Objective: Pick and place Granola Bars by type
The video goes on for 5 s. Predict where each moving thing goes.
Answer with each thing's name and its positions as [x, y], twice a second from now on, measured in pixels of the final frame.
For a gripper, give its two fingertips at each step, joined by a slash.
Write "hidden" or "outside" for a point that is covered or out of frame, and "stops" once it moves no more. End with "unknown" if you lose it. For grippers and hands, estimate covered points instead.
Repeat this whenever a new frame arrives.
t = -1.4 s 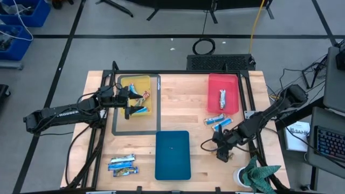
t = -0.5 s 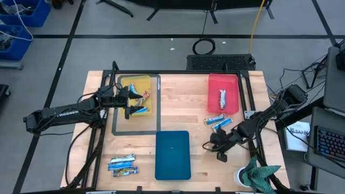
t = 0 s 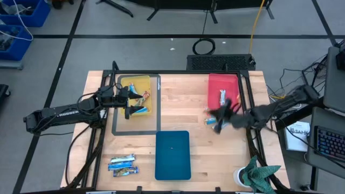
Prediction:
brown granola bar: [213, 112] [214, 106] [215, 100] [215, 94] stops
blue granola bar: [215, 119] [215, 119] [215, 119] [215, 119] [213, 121] [212, 117] [218, 101] [219, 106] stops
robot's right gripper: [207, 112]/[207, 112] [222, 94]/[223, 92] [212, 108]/[213, 104] [212, 120]/[213, 115] [213, 122]/[214, 120] [206, 120]/[206, 120] [217, 100]/[217, 100] [214, 109]/[215, 105] [221, 128]/[221, 124] [222, 131]/[222, 127] [220, 130]/[220, 130]

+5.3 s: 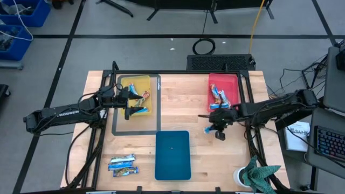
blue granola bar: [214, 128] [223, 95] [225, 84] [223, 86] stops
robot's left gripper: [143, 98]/[144, 108] [143, 98]/[144, 108] [143, 98]/[144, 108] [142, 98]/[144, 108] [143, 97]/[144, 107] [143, 95]/[144, 105] [143, 96]/[144, 106] [142, 97]/[144, 107] [142, 112]/[142, 121] [133, 147]/[135, 154] [124, 155]/[127, 163]
robot's right gripper: [210, 129]/[210, 129] [215, 90]/[215, 90] [225, 85]/[225, 85] [215, 82]/[217, 81] [213, 86]/[214, 85] [221, 86]/[221, 85] [214, 101]/[214, 101] stops

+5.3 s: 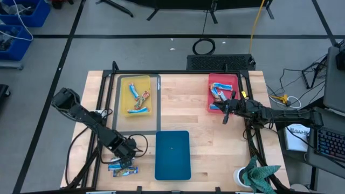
pale blue granola bar: [123, 158] [137, 153] [151, 148] [165, 143] [168, 143] [172, 143] stops
bright blue granola bar: [120, 165] [120, 166] [120, 167] [120, 167] [120, 167] [120, 167] [120, 168] [120, 168] [124, 166] [148, 149] [164, 147]
robot's left gripper: [123, 154]/[126, 161] [128, 156]/[128, 156] [156, 146]/[156, 146] [167, 140]/[167, 142] [149, 146]/[148, 147] [130, 157]/[131, 159] [122, 164]/[124, 170] [122, 162]/[124, 168] [126, 165]/[126, 166] [153, 149]/[153, 149] [169, 147]/[169, 148]

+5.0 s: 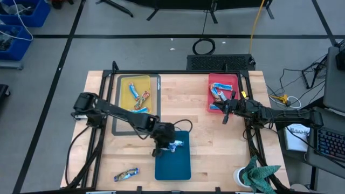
bright blue granola bar: [164, 147] [169, 150] [172, 153] [175, 155] [177, 157] stops
robot's left gripper: [169, 147]/[169, 148] [173, 152]/[172, 153] [166, 152]/[164, 158] [142, 171]/[141, 177] [135, 172]/[135, 178] [136, 171]/[136, 176] [133, 165]/[134, 170] [131, 162]/[135, 165] [129, 168]/[133, 171] [129, 169]/[131, 173] [133, 165]/[135, 170]

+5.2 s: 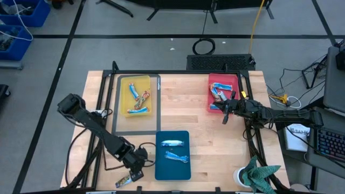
dark blue nut granola bar: [126, 180] [126, 180] [126, 180] [126, 180] [126, 180] [127, 175] [127, 168] [128, 160] [127, 158] [124, 160] [121, 161]
robot's left gripper: [137, 168]/[139, 173] [134, 171]/[136, 176] [134, 172]/[136, 177] [136, 171]/[138, 175] [136, 172]/[138, 177] [133, 176]/[135, 181] [133, 171]/[134, 173] [136, 149]/[136, 149] [134, 152]/[135, 155] [128, 154]/[130, 161] [123, 153]/[125, 159]

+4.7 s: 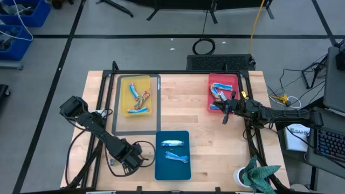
dark blue nut granola bar: [122, 161] [121, 161] [120, 161] [136, 156] [164, 148] [171, 147] stops
robot's left gripper: [126, 155]/[128, 162] [124, 154]/[126, 160] [123, 157]/[125, 162] [138, 153]/[138, 154] [170, 148]/[169, 149] [174, 143]/[174, 148] [169, 129]/[168, 135] [148, 110]/[148, 116] [137, 100]/[138, 107] [138, 103]/[139, 109] [138, 104]/[139, 109]

